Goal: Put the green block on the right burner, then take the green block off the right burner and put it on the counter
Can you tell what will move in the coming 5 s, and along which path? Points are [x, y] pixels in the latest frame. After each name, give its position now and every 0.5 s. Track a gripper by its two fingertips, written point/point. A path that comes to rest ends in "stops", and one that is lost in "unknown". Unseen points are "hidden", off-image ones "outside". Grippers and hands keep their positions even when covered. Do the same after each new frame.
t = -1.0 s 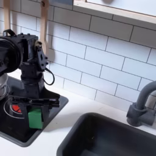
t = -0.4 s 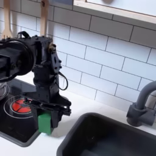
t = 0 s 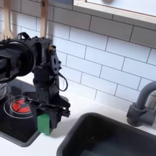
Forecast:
green block: [46, 123] [45, 128] [47, 129] [49, 130] stops
gripper: [43, 120]/[53, 123] [41, 124]/[51, 127] [44, 128]/[54, 131] [41, 129]/[58, 134] [39, 127]/[60, 133] [36, 112]/[57, 116] [22, 103]/[44, 106] [4, 99]/[26, 103] outside/[17, 108] outside/[13, 108] outside/[13, 108]

